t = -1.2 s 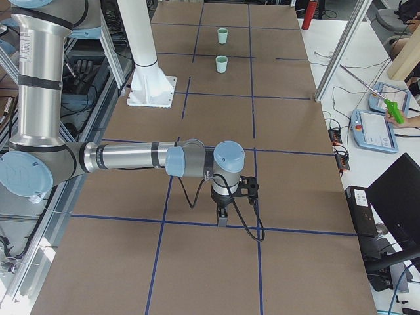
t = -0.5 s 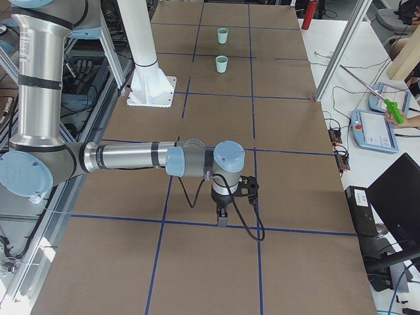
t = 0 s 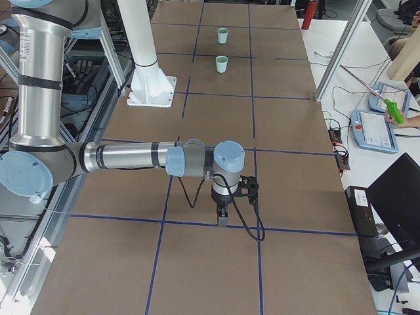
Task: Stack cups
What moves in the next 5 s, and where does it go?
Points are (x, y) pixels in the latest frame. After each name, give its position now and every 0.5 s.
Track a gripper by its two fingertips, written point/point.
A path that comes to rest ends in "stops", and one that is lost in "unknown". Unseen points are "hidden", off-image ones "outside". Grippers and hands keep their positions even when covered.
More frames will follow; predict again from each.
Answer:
pale green cup: (222, 35) (222, 35) (222, 35) (222, 35) (222, 35) (222, 36) (221, 33) (219, 22) (223, 27) (225, 34) (225, 43)
right gripper: outside outside (226, 23)/(226, 20) (224, 27)/(224, 24) (223, 31)/(223, 28) (222, 33)/(222, 31) (221, 30)/(221, 28) (219, 18)/(219, 16) (223, 23)/(223, 21) (225, 30)/(225, 29) (225, 39)/(225, 37)

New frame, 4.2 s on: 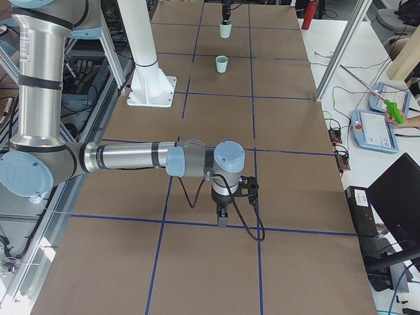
pale green cup: (225, 29) (225, 38) (225, 46) (225, 51) (224, 55) (223, 59) stops
right gripper: (225, 25)/(225, 23) (225, 34)/(225, 32) (225, 43)/(225, 41) (226, 46)/(226, 44) (228, 43)/(228, 41) (230, 41)/(230, 38) (234, 33)/(234, 29) (242, 14)/(242, 10) outside outside outside

